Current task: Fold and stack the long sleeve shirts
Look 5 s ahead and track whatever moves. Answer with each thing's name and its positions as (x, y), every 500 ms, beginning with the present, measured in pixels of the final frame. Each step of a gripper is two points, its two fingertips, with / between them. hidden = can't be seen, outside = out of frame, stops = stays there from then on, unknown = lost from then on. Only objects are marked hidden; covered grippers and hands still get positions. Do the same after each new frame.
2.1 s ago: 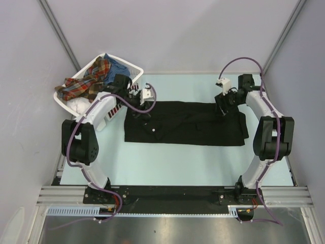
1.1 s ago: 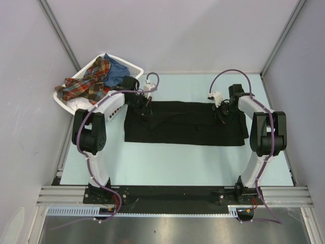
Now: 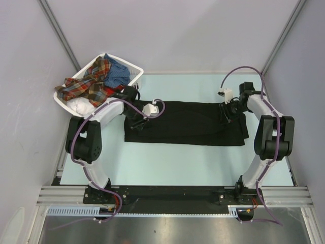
black long sleeve shirt: (185, 123) (186, 122) (186, 122) (185, 122) (186, 121) (193, 123) (193, 124) (192, 126) (186, 137) (185, 134) (184, 131)
robot's left gripper: (141, 124)/(142, 130) (138, 118)/(141, 124) (134, 118)/(138, 128) (132, 134)/(133, 145) (135, 142)/(135, 142) (174, 168)/(172, 174) (148, 119)/(151, 124) (149, 136)/(149, 136) (148, 157)/(150, 159) (154, 130)/(156, 131) (154, 125)/(157, 126)
robot's right gripper: (220, 123)/(223, 122) (223, 124)/(226, 123) (233, 120)/(239, 118) (236, 139)/(241, 140) (241, 136)/(241, 136) (243, 102)/(246, 102) (236, 116)/(243, 119) (229, 125)/(234, 129) (221, 112)/(224, 114) (213, 106)/(213, 106) (203, 97)/(206, 97)

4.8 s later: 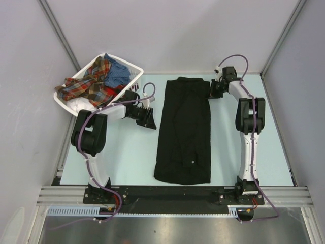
black long sleeve shirt: (184, 131) (184, 131) (184, 131) (184, 131) (184, 131) (184, 129) (183, 124) stops
robot's left gripper: (153, 127)/(156, 128) (157, 125)/(160, 125) (161, 123)/(162, 123) (142, 104)/(151, 118) (155, 123)/(160, 125) (160, 122)/(163, 123) (161, 113)/(161, 113) (146, 108)/(154, 117) (157, 158)/(152, 173) (163, 154)/(162, 157) (158, 169)/(158, 169)
robot's right gripper: (207, 98)/(207, 98) (203, 96)/(210, 97) (213, 93)/(224, 91) (213, 111)/(222, 96) (207, 129)/(212, 127) (206, 121)/(209, 122) (204, 113)/(204, 113) (213, 112)/(222, 108) (212, 174)/(208, 158) (201, 156)/(201, 154) (204, 169)/(204, 169)

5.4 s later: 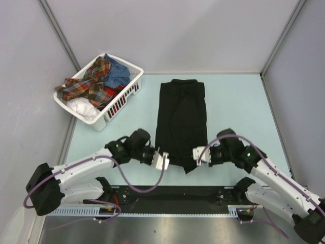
black long sleeve shirt: (182, 125) (182, 115) (182, 113) stops
robot's left gripper: (159, 157)/(159, 157) (163, 117)/(163, 117) (165, 114)/(165, 114) (140, 98)/(146, 105) (160, 129)/(166, 131) (163, 125)/(169, 127) (171, 110)/(178, 113) (160, 107)/(166, 110) (179, 137)/(183, 136) (166, 137)/(170, 133) (166, 126)/(171, 127)
robot's right gripper: (205, 157)/(205, 157) (200, 120)/(200, 120) (200, 116)/(201, 115) (211, 102)/(217, 99) (191, 129)/(194, 129) (189, 129)/(192, 129) (188, 129)/(192, 129) (193, 121)/(199, 120) (181, 134)/(186, 139) (190, 131)/(191, 139) (195, 118)/(199, 123)

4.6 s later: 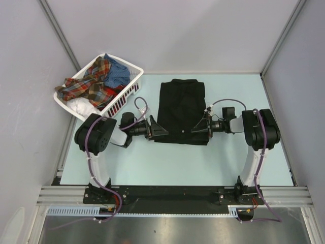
robot's left gripper: (163, 136)/(168, 133) (168, 121)/(173, 122) (165, 119)/(171, 119) (160, 118)/(167, 117) (161, 115)/(167, 115) (164, 114)/(172, 115) (173, 116)/(180, 114) (163, 113)/(170, 110) (176, 137)/(182, 135) (162, 137)/(167, 132) (160, 125)/(166, 133)
robot's right gripper: (192, 131)/(193, 139) (193, 116)/(197, 119) (180, 110)/(184, 112) (180, 107)/(180, 107) (188, 107)/(188, 107) (190, 107)/(198, 110) (186, 113)/(191, 119) (188, 106)/(191, 113) (178, 127)/(182, 135) (192, 127)/(195, 136) (195, 118)/(198, 119)

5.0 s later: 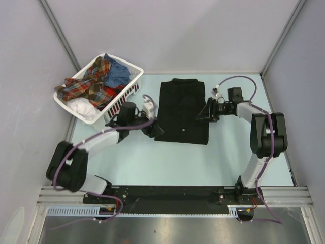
black long sleeve shirt: (182, 111) (182, 111) (182, 115) (179, 142) (179, 138) (177, 135) (177, 135) (177, 135) (177, 135) (177, 129) (176, 125)
robot's left gripper: (158, 126)/(164, 132) (172, 137)/(172, 147) (172, 143)/(172, 143) (171, 173)/(171, 173) (174, 139)/(174, 139) (167, 127)/(168, 130) (153, 126)/(156, 131) (153, 131)/(156, 134) (154, 131)/(154, 131) (155, 115)/(155, 115) (154, 114)/(154, 114)
robot's right gripper: (196, 118)/(199, 121) (182, 122)/(185, 122) (180, 123)/(184, 124) (187, 124)/(192, 124) (197, 114)/(203, 115) (198, 125)/(204, 127) (197, 127)/(204, 127) (196, 132)/(199, 131) (198, 129)/(198, 129) (196, 113)/(196, 113) (195, 112)/(195, 112)

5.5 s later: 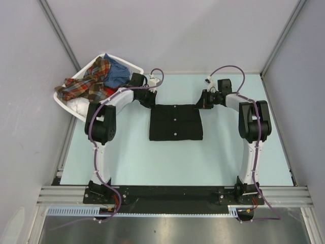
robot's left gripper: (155, 107)/(155, 107) (143, 103)/(154, 110) (168, 140)/(173, 141) (161, 139)/(165, 136) (168, 124)/(173, 123) (161, 127)/(167, 124) (168, 110)/(175, 106) (159, 109)/(166, 104) (135, 94)/(147, 96) (108, 107)/(121, 105) (101, 109)/(116, 108)
robot's right gripper: (194, 108)/(195, 108) (199, 98)/(209, 100) (175, 130)/(181, 134) (183, 130)/(186, 137) (180, 116)/(184, 122) (189, 112)/(192, 119) (181, 102)/(183, 109) (188, 96)/(192, 104) (178, 99)/(185, 96) (155, 146)/(157, 141) (153, 143)/(153, 142)

